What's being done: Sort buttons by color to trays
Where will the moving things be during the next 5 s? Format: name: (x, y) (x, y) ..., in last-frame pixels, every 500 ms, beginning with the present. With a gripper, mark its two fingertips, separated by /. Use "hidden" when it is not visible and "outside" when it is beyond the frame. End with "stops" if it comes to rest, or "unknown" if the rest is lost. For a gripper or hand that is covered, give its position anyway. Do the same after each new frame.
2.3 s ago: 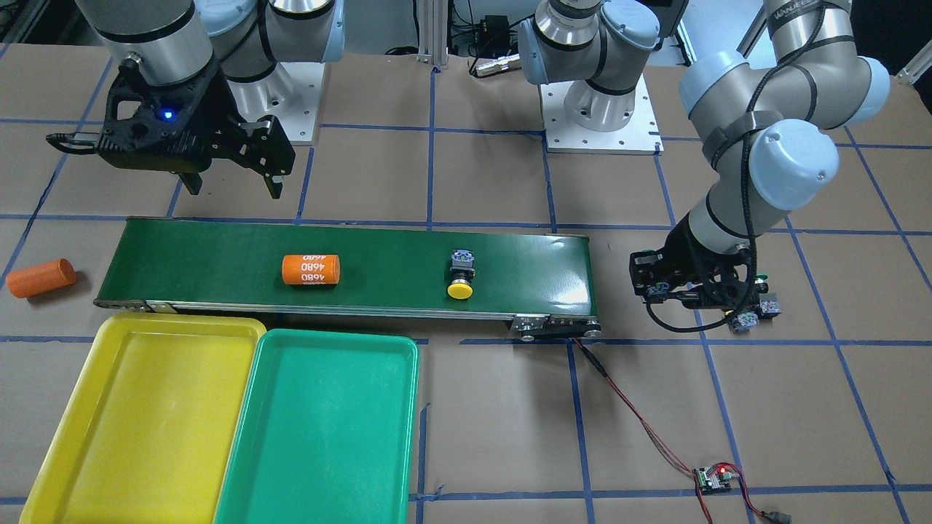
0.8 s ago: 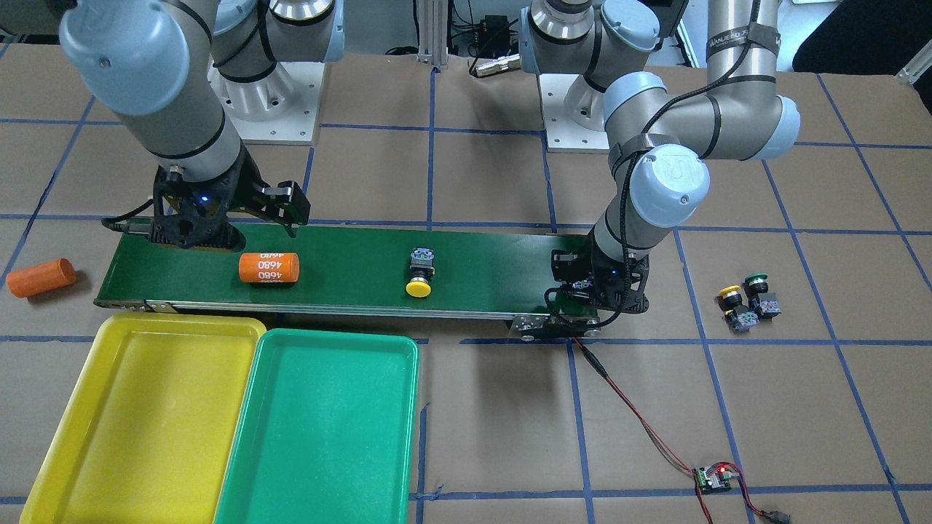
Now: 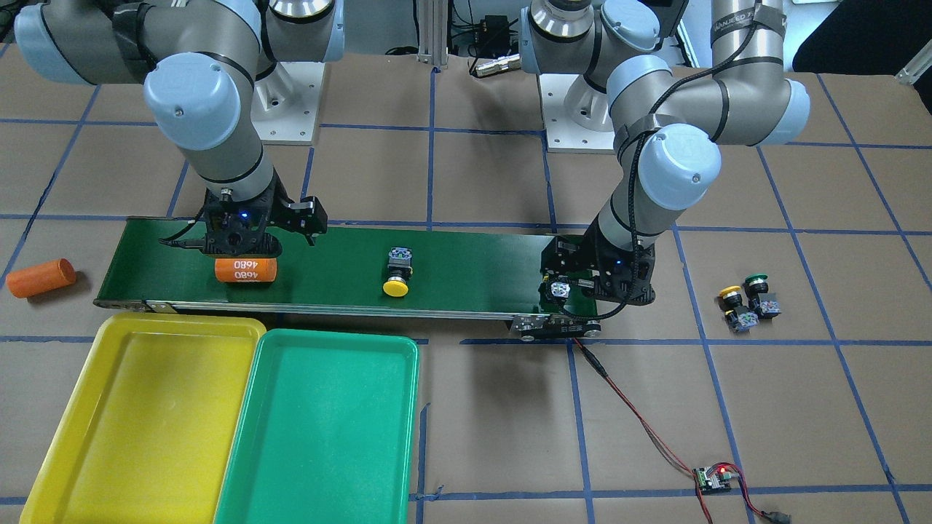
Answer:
yellow push button: (396, 272) (383, 271) (370, 271) (357, 270) (345, 270) (332, 269) (319, 269) (306, 269) (294, 268) (282, 268) (267, 269)
green push button: (558, 281) (542, 279) (528, 278) (516, 278) (504, 277) (492, 277) (479, 276) (467, 275) (454, 275) (442, 275) (430, 274)
yellow push button: (735, 309) (735, 309) (735, 309) (735, 309) (735, 309) (735, 309) (733, 310) (705, 302) (663, 289) (620, 278) (579, 277)
orange cylinder with white print: (245, 268) (231, 267) (218, 266) (206, 266) (193, 266) (179, 265) (165, 264) (152, 263) (139, 262) (126, 262) (113, 263)
robot's left gripper: (605, 285)/(553, 278) (694, 272)/(639, 275) (761, 283)/(712, 292) (757, 300)/(711, 310) (754, 304)/(710, 313) (747, 308)/(708, 316) (738, 313)/(718, 317) (740, 316)/(719, 320) (703, 299)/(680, 302) (627, 278)/(602, 277) (594, 279)/(571, 279)
robot's right gripper: (310, 240)/(255, 241) (310, 241)/(256, 242) (309, 247)/(256, 248) (296, 252)/(243, 255) (289, 256)/(234, 260) (290, 256)/(235, 259) (291, 256)/(236, 259) (291, 256)/(237, 259) (292, 257)/(238, 260) (293, 257)/(241, 260) (297, 253)/(248, 256)

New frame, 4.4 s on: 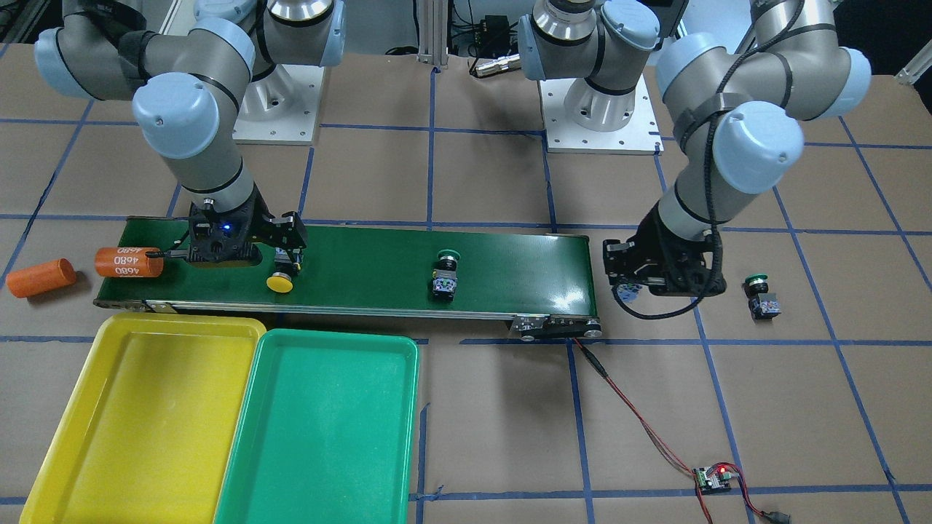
yellow push button: (284, 268) (271, 268) (239, 286) (205, 306) (171, 326) (146, 352) (123, 378) (116, 386) stops
green push button: (444, 275) (432, 274) (420, 273) (408, 273) (396, 272) (383, 272) (370, 271) (357, 271) (343, 271) (330, 270) (317, 269)
yellow push button: (628, 278) (584, 277) (570, 277) (559, 277) (548, 277) (536, 275) (524, 274) (511, 274) (497, 274) (484, 273) (471, 272)
orange cylinder with white print: (128, 262) (116, 262) (95, 279) (72, 298) (50, 318) hidden hidden hidden (47, 300) stops
plain orange cylinder: (41, 278) (41, 278) (37, 269) (33, 259) (30, 249) hidden hidden hidden hidden hidden (25, 233)
robot's left gripper: (640, 281)/(616, 281) (596, 278)/(573, 278) (583, 280)/(561, 279) (595, 277)/(555, 276) (659, 267)/(603, 269) (769, 264)/(716, 269) (799, 270)/(750, 274) (793, 299)/(744, 298) (790, 314)/(743, 312) (778, 316)/(745, 314) (768, 317)/(748, 316)
robot's right gripper: (293, 257)/(240, 260) (296, 255)/(245, 257) (295, 250)/(258, 252) (283, 256)/(258, 256) (219, 301)/(192, 301) (139, 348)/(110, 353) (129, 356)/(100, 362) (135, 346)/(89, 355) (154, 301)/(110, 308) (198, 251)/(154, 255) (270, 258)/(227, 260)

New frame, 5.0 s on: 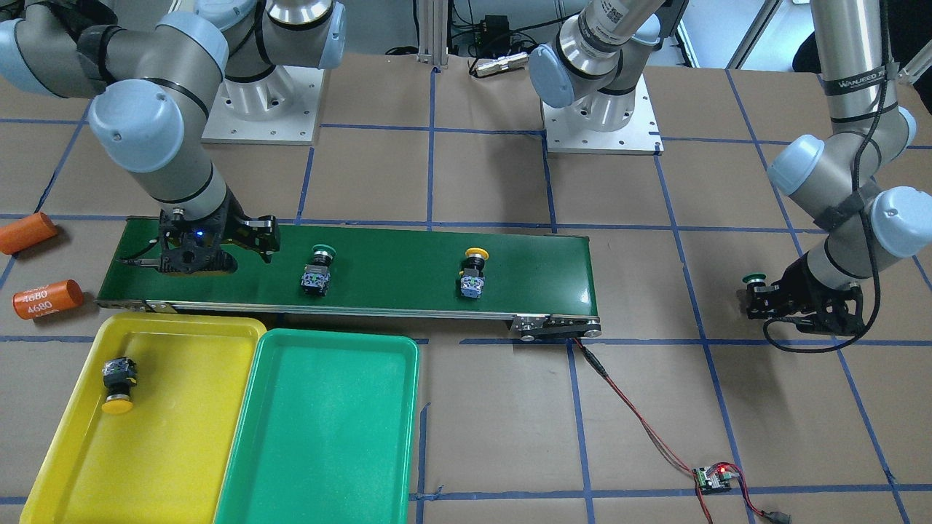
green push button: (317, 269) (304, 269) (291, 269) (279, 269) (269, 279) (260, 292) (267, 320) (279, 352) (291, 384) (294, 393) (294, 393)
yellow push button: (472, 272) (460, 272) (448, 272) (435, 271) (422, 270) (409, 269) (397, 269) (385, 268) (373, 268) (361, 268) (348, 268)
green push button: (759, 295) (720, 289) (681, 282) (624, 281) (593, 281) (578, 282) (565, 283) (553, 283) (542, 284) (530, 284) (517, 284)
robot's left gripper: (769, 317)/(748, 316) (752, 322)/(730, 321) (704, 312)/(679, 312) (633, 307)/(609, 309) (606, 302)/(583, 303) (594, 303)/(572, 304) (598, 295)/(553, 294) (615, 280)/(559, 279) (651, 224)/(586, 223) (659, 166)/(593, 166) (659, 166)/(596, 166)
robot's right gripper: (266, 257)/(224, 259) (289, 261)/(232, 263) (292, 261)/(236, 263) (297, 263)/(247, 263) (287, 266)/(263, 266) (278, 282)/(255, 282) (274, 345)/(249, 346) (286, 374)/(259, 375) (293, 368)/(245, 371) (273, 334)/(223, 338) (249, 281)/(198, 288)

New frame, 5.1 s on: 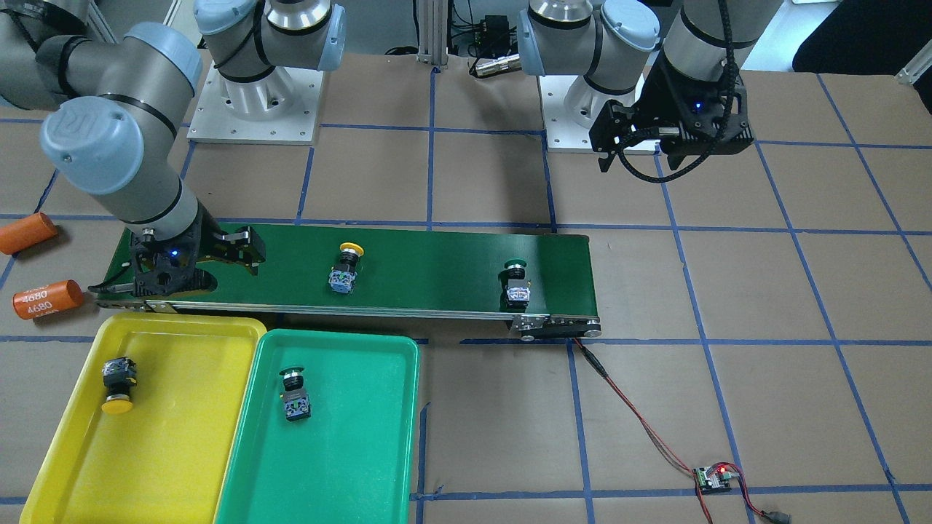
yellow push button: (345, 268) (333, 267) (321, 266) (307, 266) (295, 265) (283, 265) (270, 265) (256, 265) (243, 265) (205, 306) (166, 347)
green push button: (514, 284) (503, 283) (492, 282) (479, 282) (467, 281) (455, 281) (442, 281) (430, 281) (418, 279) (405, 279) (392, 278)
robot's right gripper: (252, 272)/(202, 278) (252, 252)/(195, 255) (250, 253)/(194, 253) (250, 255)/(194, 254) (249, 262)/(193, 260) (257, 262)/(201, 261) (270, 265)/(216, 263) (272, 270)/(219, 267) (261, 276)/(231, 275) (245, 299)/(220, 299) (183, 372)/(156, 375)

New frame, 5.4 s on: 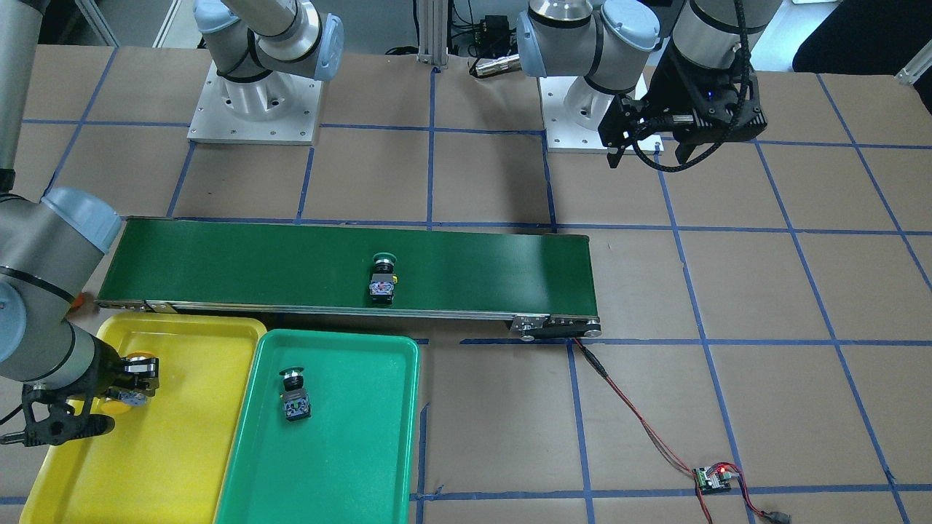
green push button: (382, 278) (369, 277) (357, 277) (345, 276) (332, 276) (320, 275) (306, 275) (293, 275) (284, 275) (274, 274) (265, 275)
robot's right gripper: (151, 389)/(124, 393) (157, 385)/(101, 394) (159, 340)/(94, 351) (193, 274)/(133, 282) (236, 254)/(185, 259) (266, 256)/(216, 259) (270, 259)/(220, 261) (288, 266)/(239, 266) (292, 271)/(244, 272) (292, 272)/(245, 273) (284, 275)/(250, 276)

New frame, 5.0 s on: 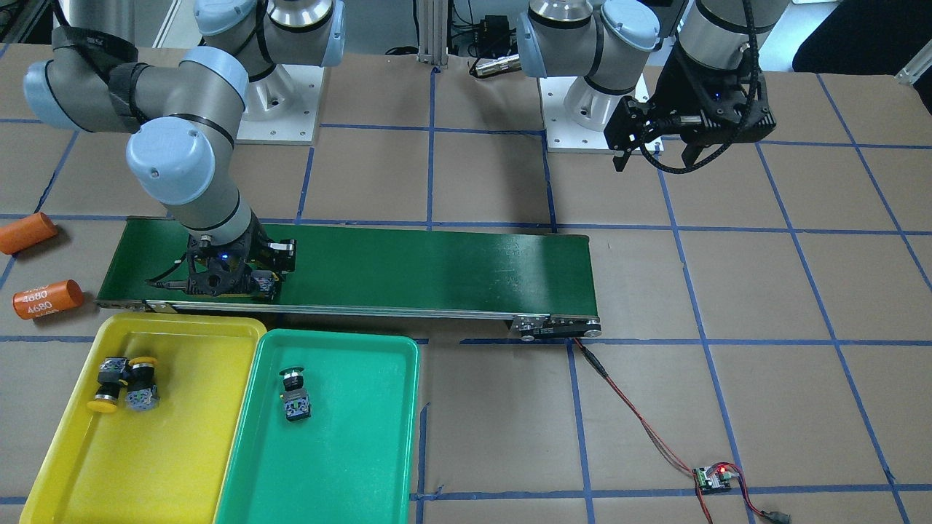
green push button: (265, 274) (262, 290) (259, 306) hidden hidden hidden (332, 402) stops
robot's right gripper: (286, 275)/(248, 275) (275, 277)/(250, 277) (280, 312)/(253, 313) (338, 362)/(310, 366) (350, 368)/(322, 373) (347, 367)/(315, 373) (327, 326)/(291, 331) (280, 213)/(216, 219) (273, 160)/(196, 165) (274, 160)/(197, 165) (270, 172)/(192, 175)

